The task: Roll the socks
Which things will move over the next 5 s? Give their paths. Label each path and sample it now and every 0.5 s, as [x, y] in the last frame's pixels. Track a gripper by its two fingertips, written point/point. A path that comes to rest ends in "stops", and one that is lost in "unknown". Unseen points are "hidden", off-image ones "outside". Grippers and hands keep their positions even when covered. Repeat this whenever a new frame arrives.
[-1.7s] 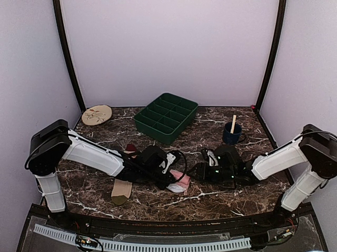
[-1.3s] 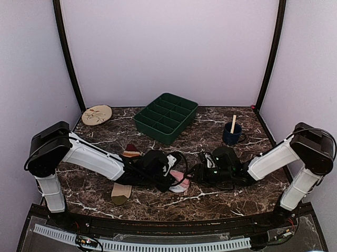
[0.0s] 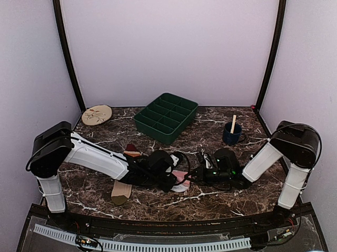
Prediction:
pink sock: [179, 181] [177, 184] [176, 187] [176, 188] [176, 188] [177, 189] [178, 191] [180, 191] [180, 185] [178, 174] [180, 177]
robot's left gripper: [173, 182]/[174, 183] [159, 191]/[169, 195] [158, 168]/[170, 167] [164, 178]/[175, 177] [168, 179]/[178, 179] [170, 181]/[180, 182] [174, 189]/[180, 190] [176, 191]/[179, 192] [173, 179]/[176, 182] [172, 172]/[175, 175] [175, 174]/[177, 178]
robot's right gripper: [185, 177]/[186, 178] [186, 177]/[187, 177] [182, 182]/[183, 181] [182, 183]/[184, 183] [183, 184]/[184, 183] [183, 184]/[184, 183] [184, 185]/[185, 184] [184, 187]/[188, 183] [190, 184]/[198, 179] [204, 176]/[213, 174] [199, 158]/[209, 159]

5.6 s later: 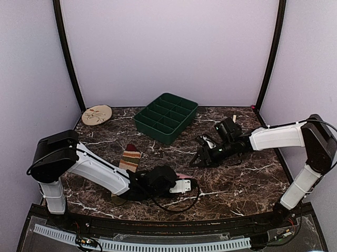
pink sock: [181, 182] [183, 182] [184, 182] [183, 182] [183, 182] [182, 182] [179, 186] [176, 183] [176, 177] [177, 172] [170, 143]
robot's left gripper: [178, 178]/[179, 183] [181, 179]/[181, 183] [181, 179]/[181, 183] [180, 180]/[180, 184] [180, 179]/[180, 183] [175, 176]/[177, 185] [167, 181]/[171, 192] [160, 183]/[165, 195] [161, 170]/[168, 175] [160, 165]/[164, 166] [151, 126]/[156, 125]
robot's right gripper: [191, 165]/[198, 166] [187, 173]/[194, 174] [184, 180]/[192, 180] [182, 182]/[188, 182] [184, 183]/[186, 184] [182, 183]/[183, 183] [177, 186]/[179, 186] [178, 181]/[180, 181] [177, 181]/[179, 180] [180, 177]/[183, 175] [175, 145]/[178, 144]

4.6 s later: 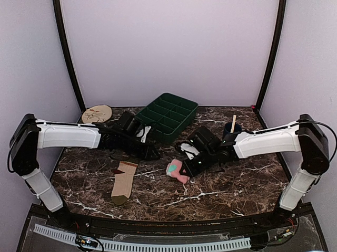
pink sock: [177, 171] [169, 135] [172, 120] [171, 119] [170, 118] [171, 118] [175, 123] [179, 130] [183, 140] [184, 142] [185, 145]
green divided tray: [166, 118] [166, 118] [166, 118] [168, 118] [175, 126] [180, 135] [181, 138] [183, 141] stops
robot's left gripper: [156, 157]/[160, 157] [152, 124]/[157, 123] [148, 126]/[155, 123] [143, 128]/[151, 125] [148, 126]/[150, 125] [150, 128]/[151, 127] [149, 136]/[151, 136] [149, 144]/[150, 143] stops
robot's right gripper: [181, 173]/[183, 171] [174, 138]/[176, 136] [178, 122]/[181, 121] [176, 122]/[179, 120] [176, 120]/[178, 119] [176, 120]/[179, 119] [180, 126]/[183, 125] [182, 131]/[184, 130] [187, 141]/[190, 139] [188, 143]/[191, 142] [189, 146]/[191, 145]

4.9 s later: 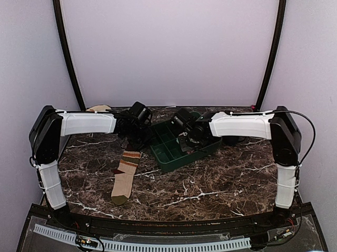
robot's right gripper: [188, 145]/[191, 144] [189, 149]/[192, 149] [188, 149]/[191, 148] [186, 143]/[194, 141] [186, 135]/[194, 133] [182, 140]/[190, 138] [181, 144]/[189, 141] [183, 145]/[187, 144] [180, 145]/[189, 143] [181, 133]/[191, 131] [203, 142]/[210, 141]

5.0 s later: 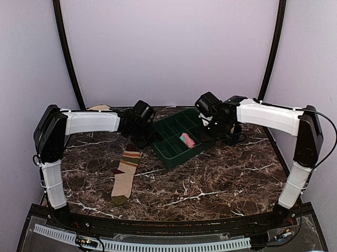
pink sock: [187, 140] [185, 130] [178, 123] hidden hidden [174, 121] stops
beige striped sock: [125, 175] [125, 175] [125, 175] [125, 175] [125, 175] [125, 175] [125, 175] [131, 177] [150, 180] [159, 178] [160, 178]
green divided tray: [182, 138] [179, 129] [172, 123] [169, 120] stops
robot's left gripper: [151, 142]/[152, 141] [152, 137]/[153, 136] [147, 134]/[153, 127] [119, 130]/[129, 120] [103, 167]/[112, 159] [103, 177]/[113, 170] [107, 180]/[117, 174] [112, 183]/[122, 177] [122, 174]/[132, 171] [135, 170]/[145, 167] [150, 177]/[158, 175]
robot's right gripper: [202, 141]/[209, 139] [197, 144]/[200, 143] [184, 139]/[188, 139] [179, 136]/[186, 135] [150, 148]/[158, 146] [130, 150]/[139, 148] [136, 156]/[140, 156] [150, 160]/[150, 160] [175, 169]/[175, 169] [188, 165]/[200, 164] [191, 158]/[202, 158]

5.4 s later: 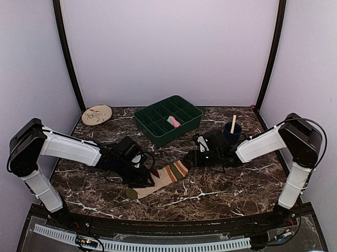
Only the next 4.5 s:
beige striped sock: [160, 178] [161, 178] [161, 178] [162, 178] [162, 178] [162, 179] [162, 179] [165, 176] [173, 168] [169, 165]
robot's left gripper: [146, 186]/[154, 185] [147, 186]/[155, 184] [147, 186]/[155, 184] [147, 186]/[155, 184] [147, 186]/[155, 184] [147, 186]/[155, 185] [147, 186]/[155, 184] [148, 182]/[157, 181] [149, 176]/[158, 175] [144, 182]/[153, 181]
robot's right gripper: [184, 159]/[195, 159] [182, 159]/[190, 159] [189, 167]/[195, 167] [188, 164]/[194, 164] [192, 168]/[201, 168] [187, 168]/[194, 168] [192, 174]/[193, 174] [197, 166]/[197, 166] [202, 156]/[203, 156] [193, 148]/[193, 148]

